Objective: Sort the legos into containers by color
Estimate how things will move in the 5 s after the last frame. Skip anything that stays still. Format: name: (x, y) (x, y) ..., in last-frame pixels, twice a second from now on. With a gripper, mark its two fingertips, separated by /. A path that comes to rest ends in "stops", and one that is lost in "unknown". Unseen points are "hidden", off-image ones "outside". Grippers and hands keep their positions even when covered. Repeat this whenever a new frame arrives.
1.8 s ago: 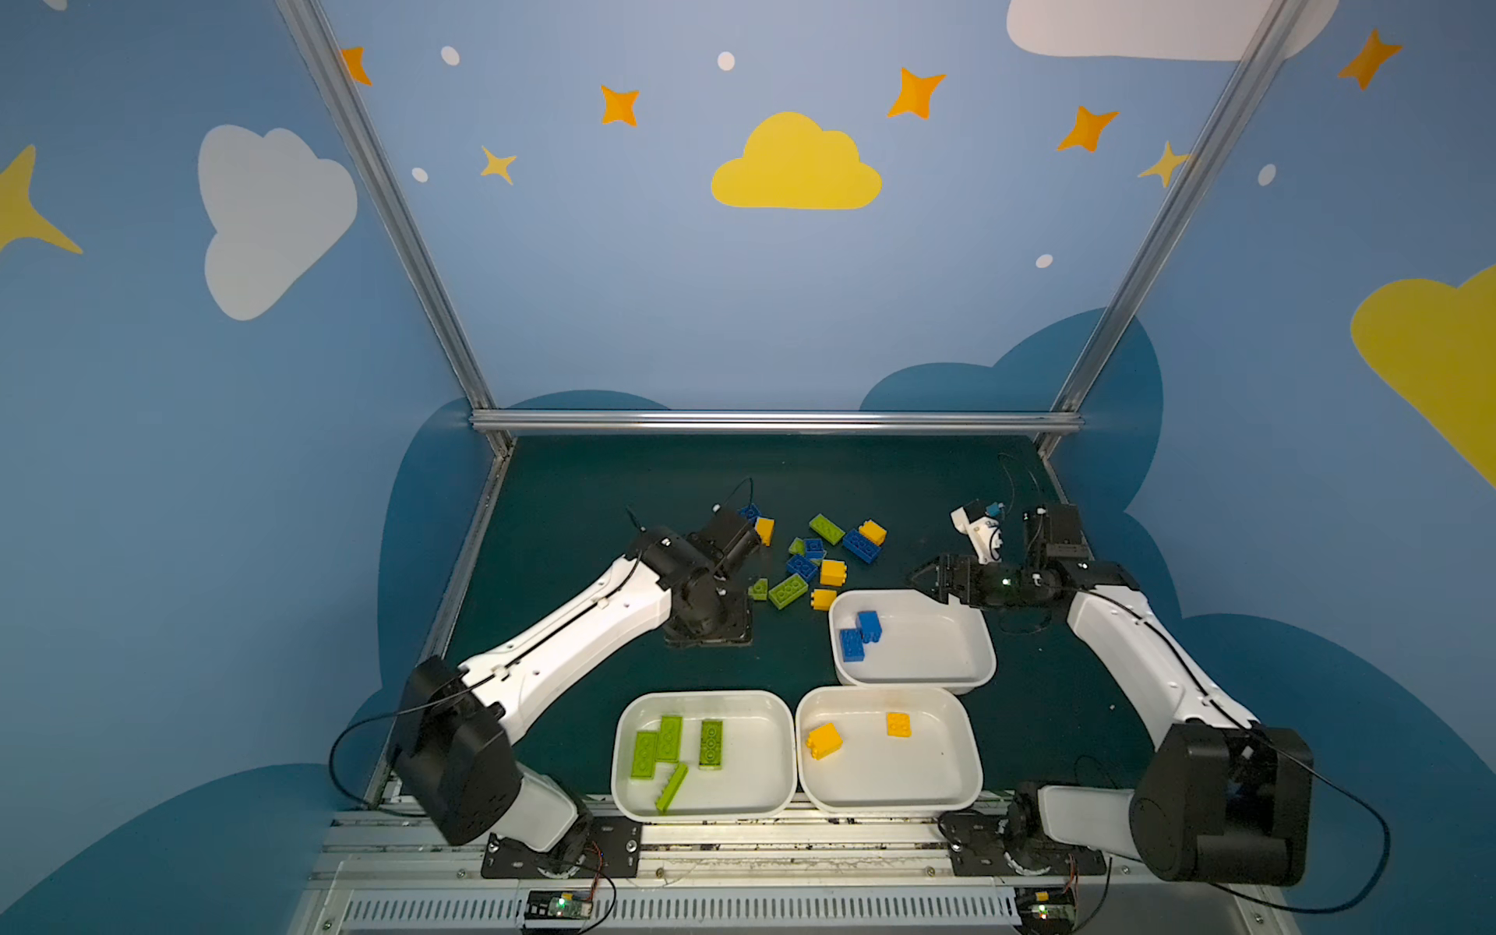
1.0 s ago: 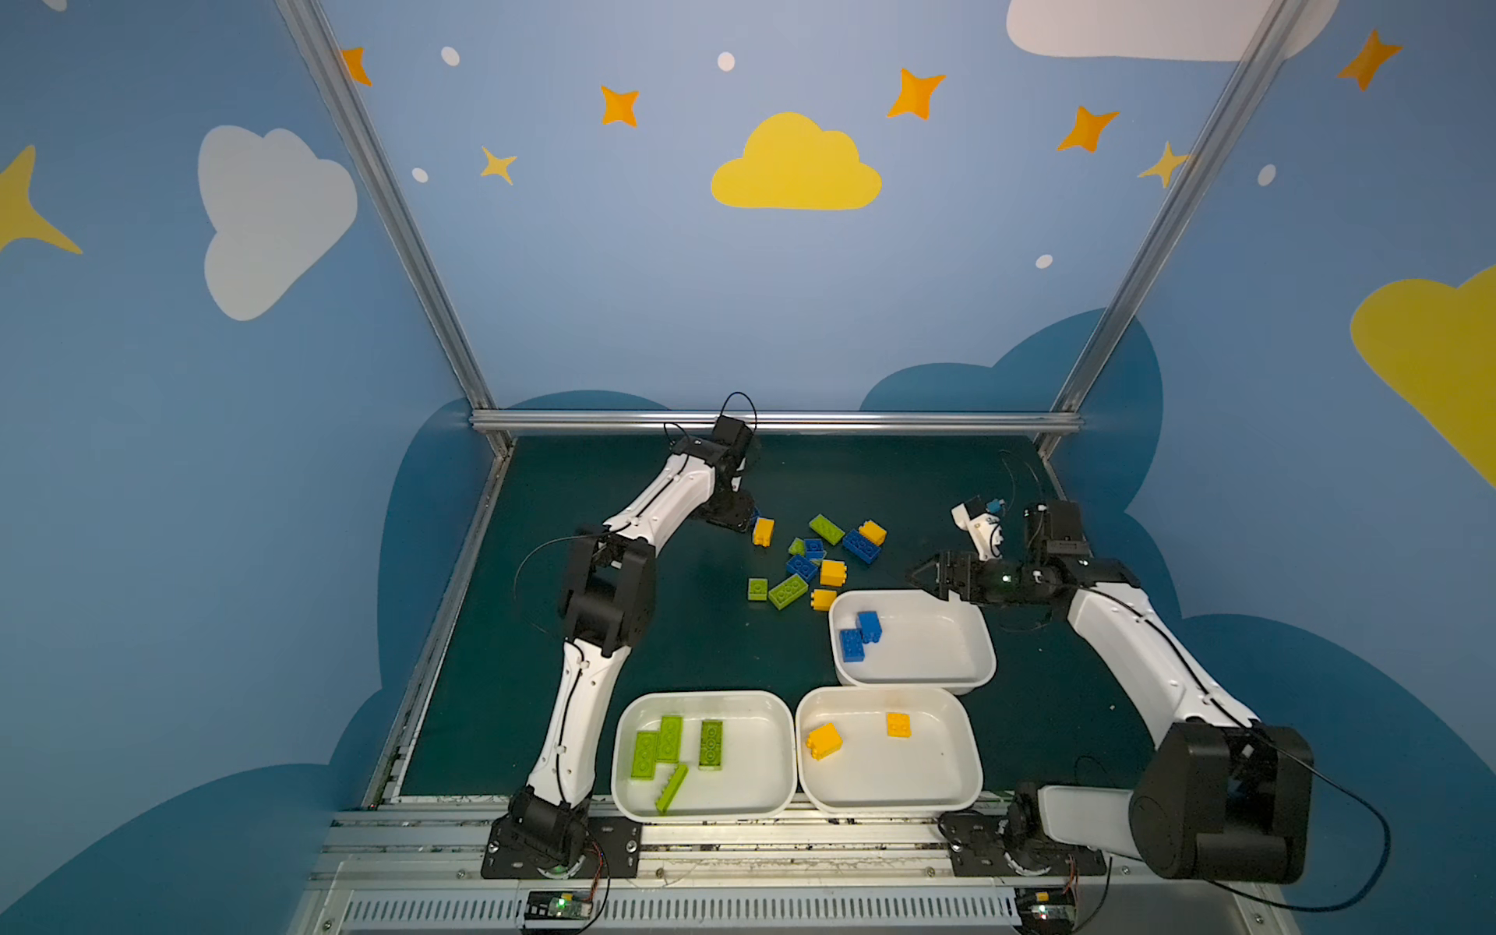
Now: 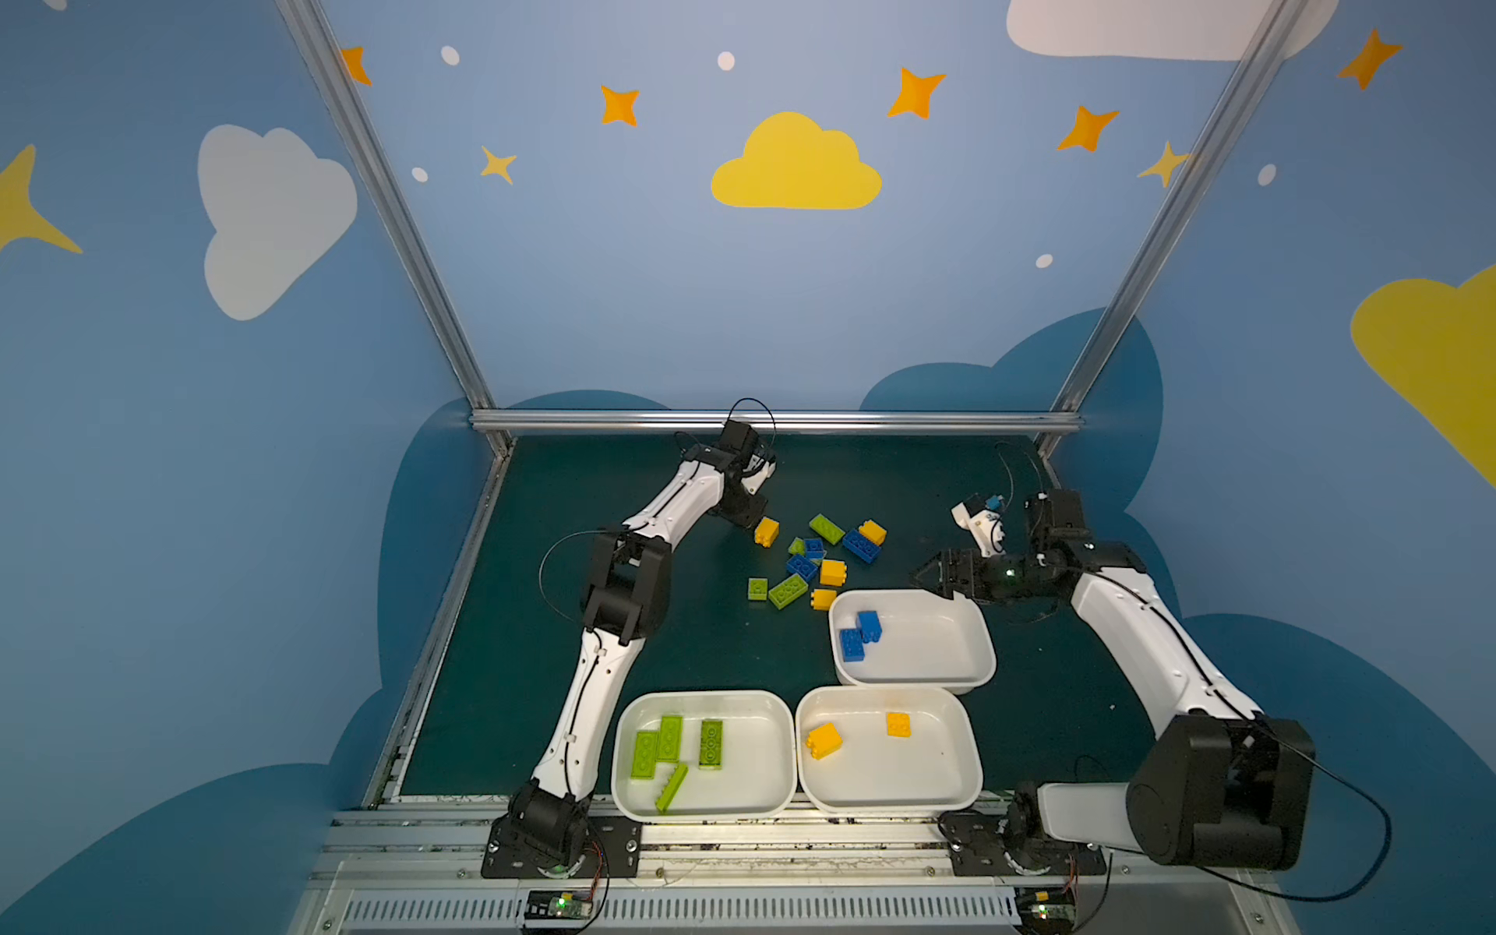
blue lego brick: hidden hidden hidden (863, 619) (874, 664) (893, 671) stops
robot's left gripper: (738, 511)/(753, 519) (748, 517)/(757, 521) (756, 538)/(767, 542) (850, 603)/(862, 608) (861, 626)/(886, 640) (761, 556)/(798, 560) (736, 581)/(767, 581) (740, 581)/(767, 581) (744, 587)/(762, 589) (740, 582)/(754, 584) (709, 661)/(726, 663)

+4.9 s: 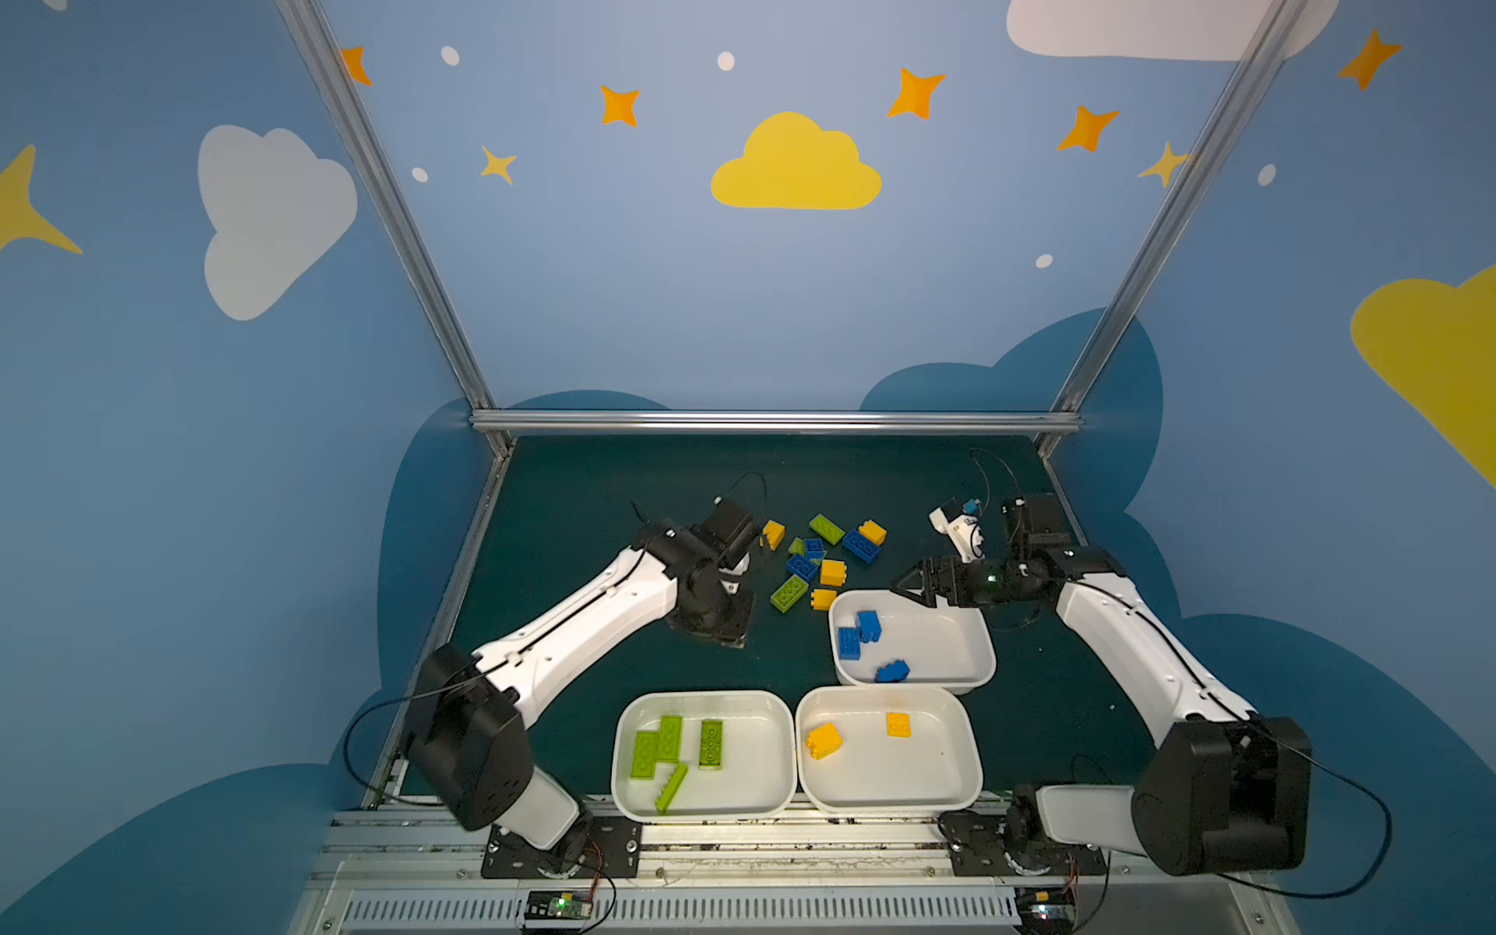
yellow lego brick: (771, 535) (771, 535) (771, 535) (771, 535) hidden (769, 540) (775, 536) (790, 564) (827, 698) (835, 750) (844, 788)
robot's left gripper: (723, 633)/(740, 635) (687, 742)/(703, 745) (689, 723)/(728, 724) (741, 618)/(777, 629) (754, 540)/(789, 553) (757, 524)/(785, 533) (759, 530)/(773, 534) (796, 535)/(811, 542) (822, 700)/(833, 714) (835, 727)/(845, 750) (810, 644)/(836, 679)

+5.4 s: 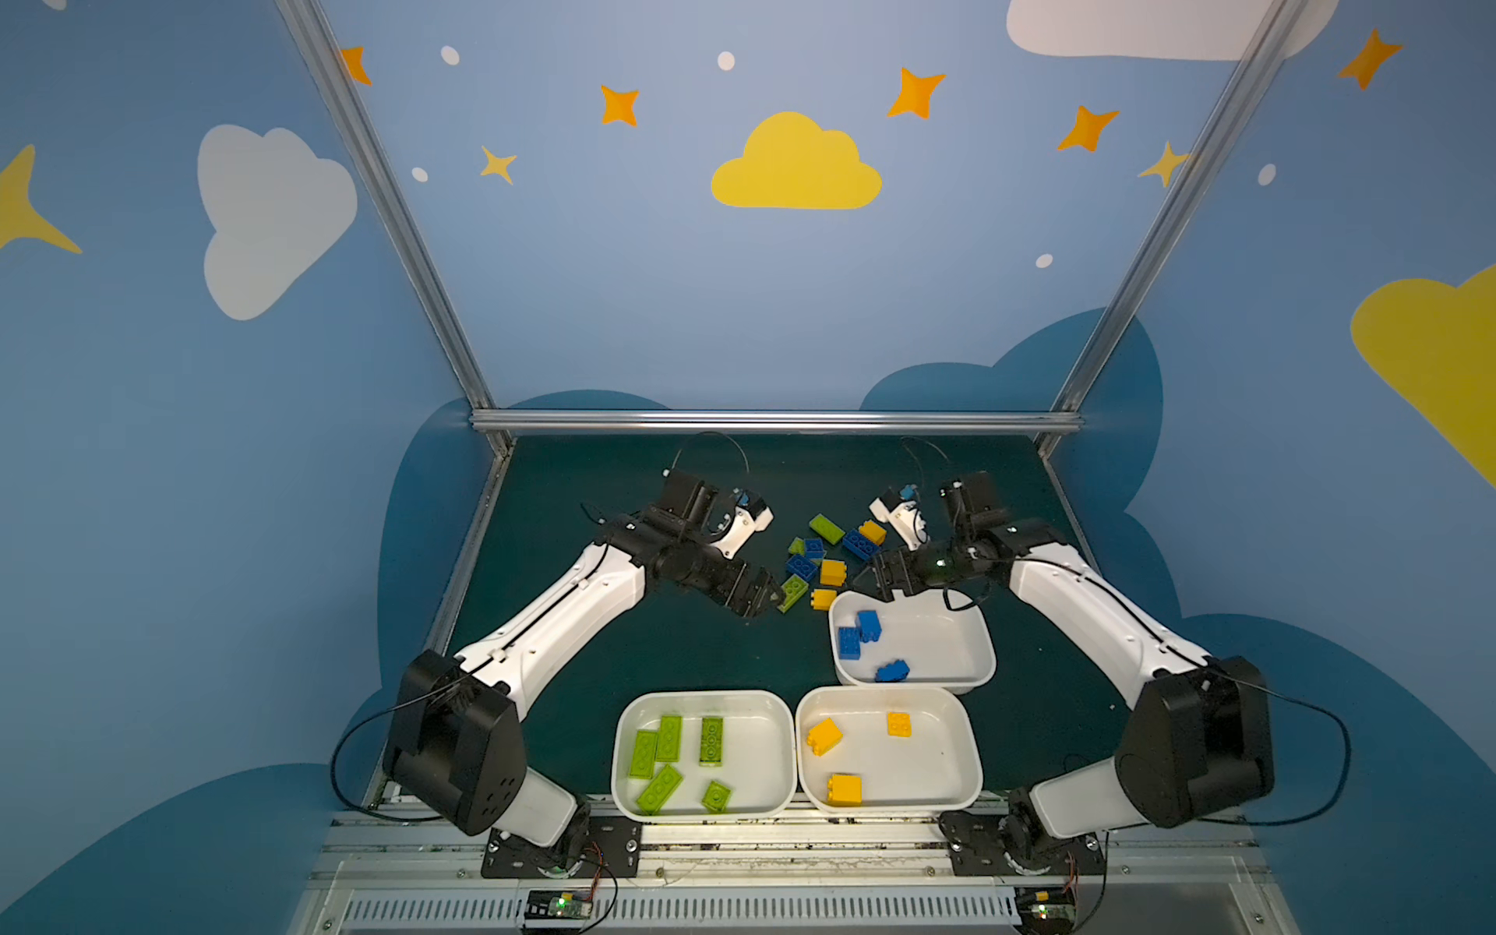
long green lego brick: (790, 594) (790, 594) (790, 594) (790, 594) (788, 590) (791, 575) (768, 639) (749, 713) (759, 750) stops
robot's left gripper: (740, 572)/(781, 598) (681, 554)/(727, 559) (669, 568)/(716, 570) (666, 576)/(713, 579) (668, 576)/(715, 579) (673, 576)/(718, 579) (657, 563)/(705, 563) (645, 559)/(693, 557) stops
robot's right gripper: (847, 584)/(878, 572) (784, 583)/(824, 588) (775, 579)/(810, 594) (773, 583)/(799, 597) (780, 586)/(794, 594) (782, 581)/(797, 587) (746, 621)/(759, 613) (744, 739)/(743, 719) (737, 746)/(734, 711) (781, 596)/(803, 572) (797, 589)/(821, 572)

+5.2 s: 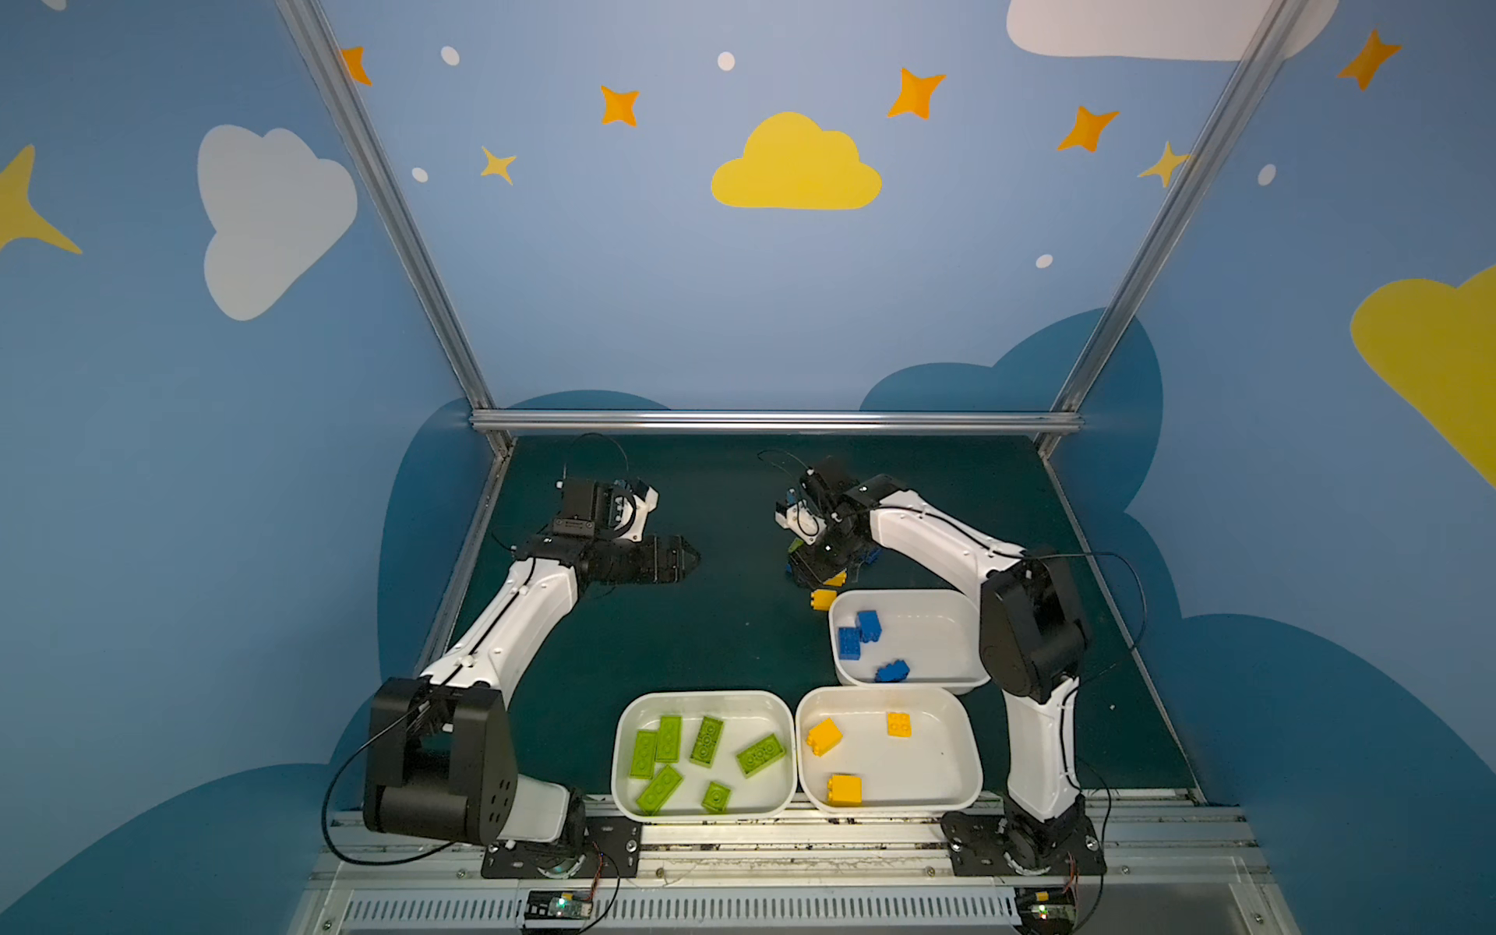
robot's left gripper: (650, 562)/(696, 558) (654, 563)/(699, 559) (654, 564)/(700, 561) (656, 564)/(701, 561) (659, 565)/(703, 561) (686, 557)/(726, 552) (691, 554)/(730, 548) (684, 555)/(724, 549) (680, 555)/(720, 549) (677, 567)/(717, 560) (675, 568)/(715, 562)
robot's right gripper: (796, 583)/(819, 566) (794, 581)/(814, 564) (794, 581)/(812, 565) (794, 578)/(803, 570) (817, 571)/(828, 562) (899, 615)/(914, 610) (880, 623)/(905, 618) (834, 554)/(860, 546) (804, 545)/(831, 540) stops

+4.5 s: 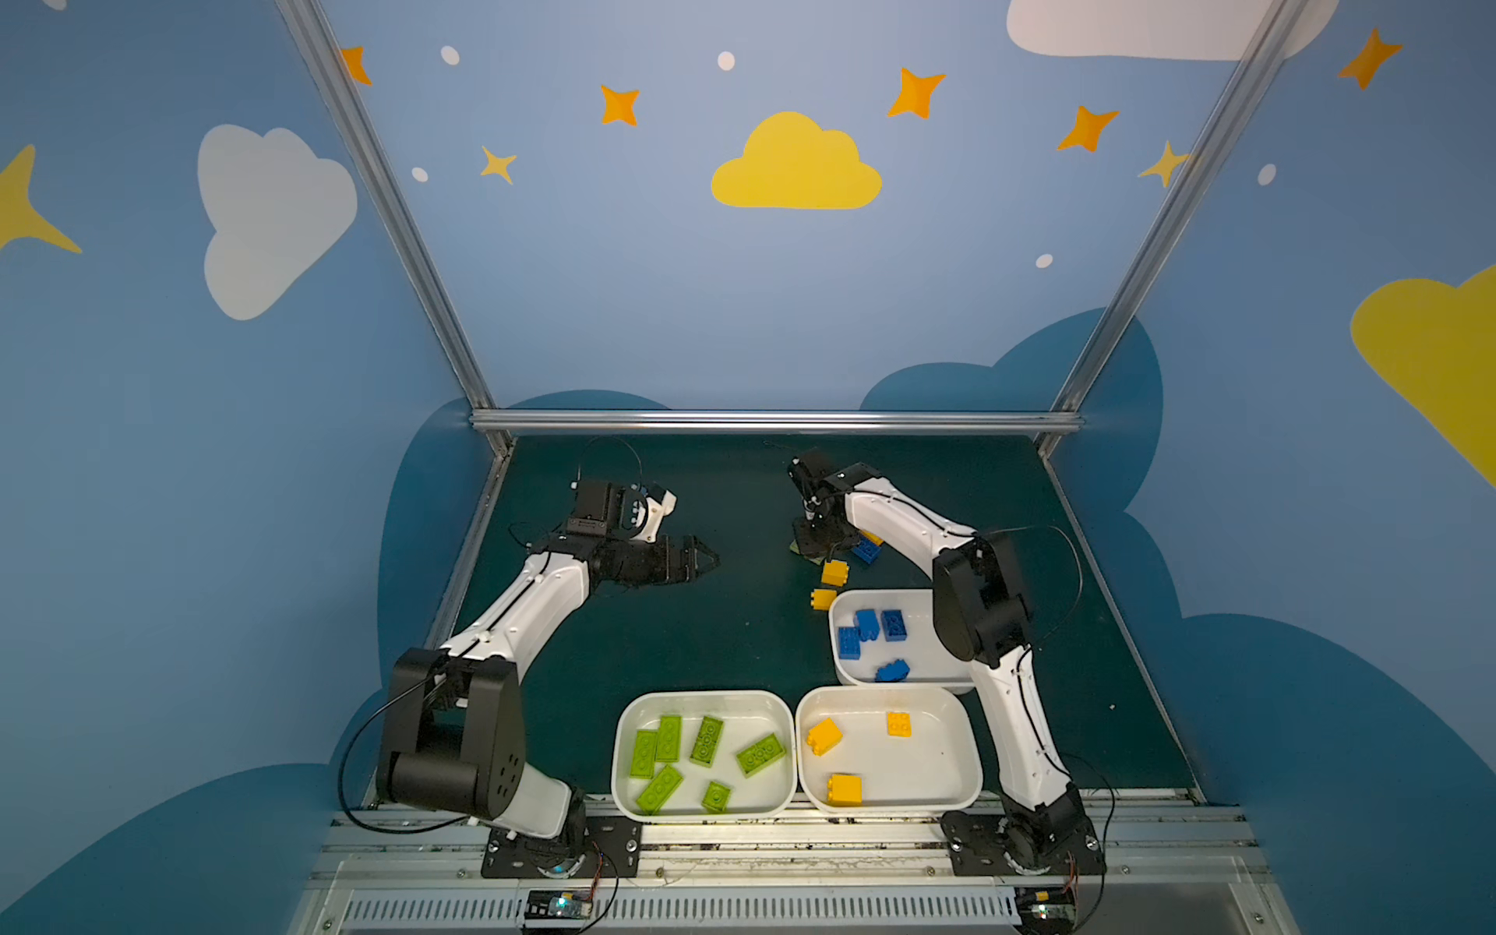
long green lego brick: (806, 552) (809, 549) (809, 549) (809, 549) (809, 549) (809, 549) hidden hidden hidden (785, 582) (759, 666)
robot's right gripper: (807, 552)/(827, 548) (813, 547)/(828, 544) (885, 563)/(901, 562) (877, 651)/(892, 650) (858, 623)/(885, 620) (821, 564)/(843, 551) (798, 554)/(815, 538) (795, 556)/(811, 541) (804, 558)/(813, 549) (778, 592)/(785, 578) (740, 738)/(738, 718)

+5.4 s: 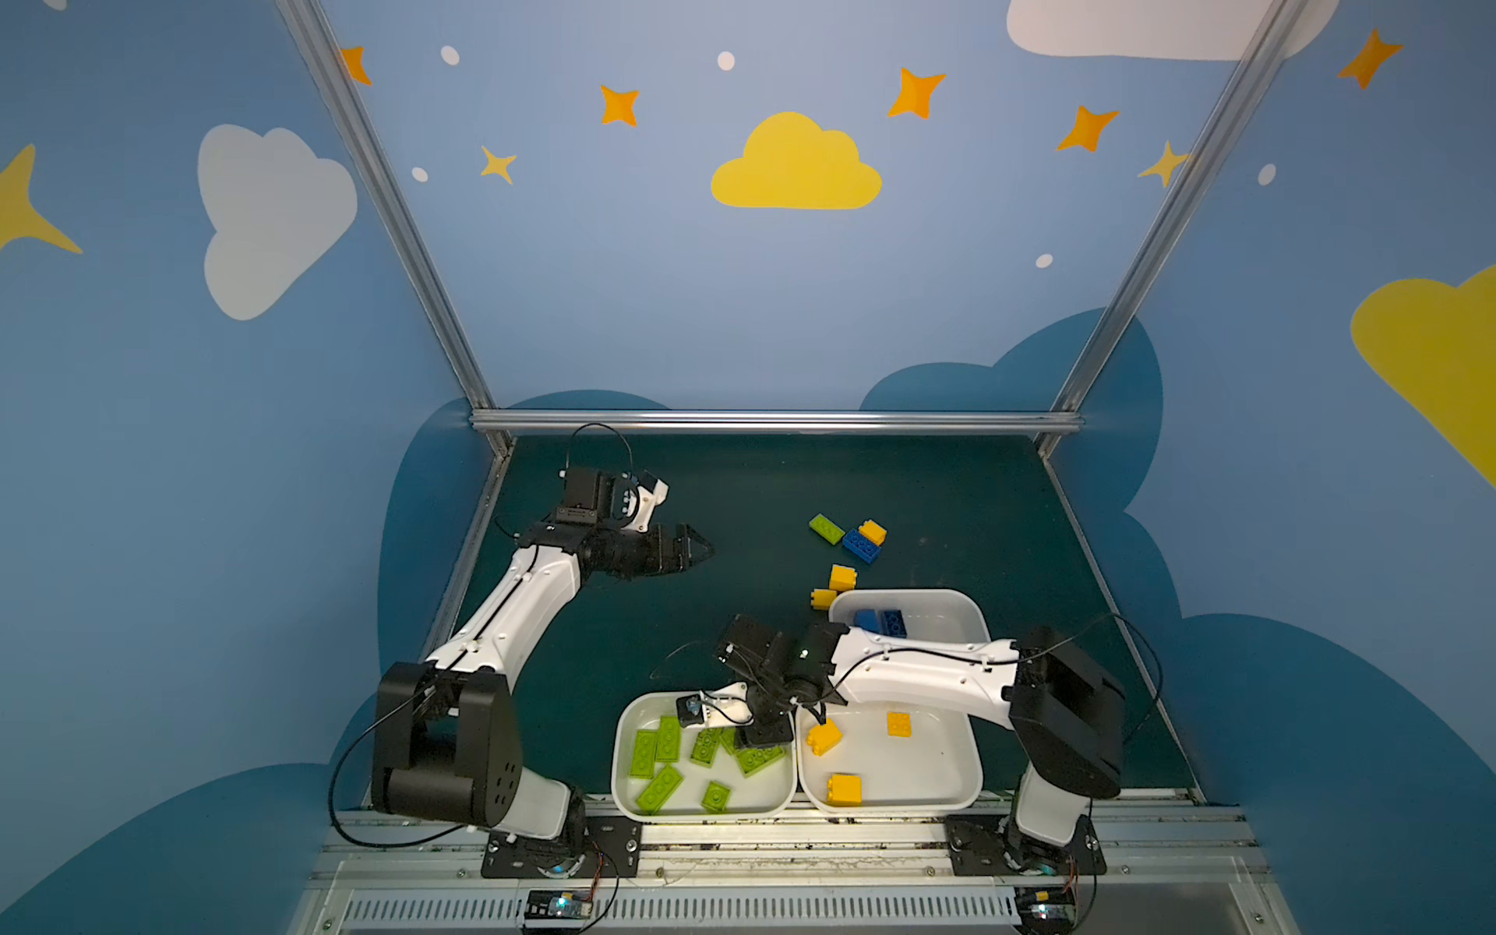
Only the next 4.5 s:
long green lego brick: (825, 528) hidden hidden (825, 528) (825, 528) (825, 528) (825, 525) (815, 517) (748, 662) (721, 761)
robot's right gripper: (736, 748)/(730, 718) (771, 620)/(781, 587) (812, 536)/(836, 520) (818, 531)/(840, 515) (822, 537)/(842, 522) (821, 536)/(837, 522) (818, 533)/(828, 525) (810, 520)/(821, 512) (748, 672)/(750, 654) (724, 770)/(718, 748)

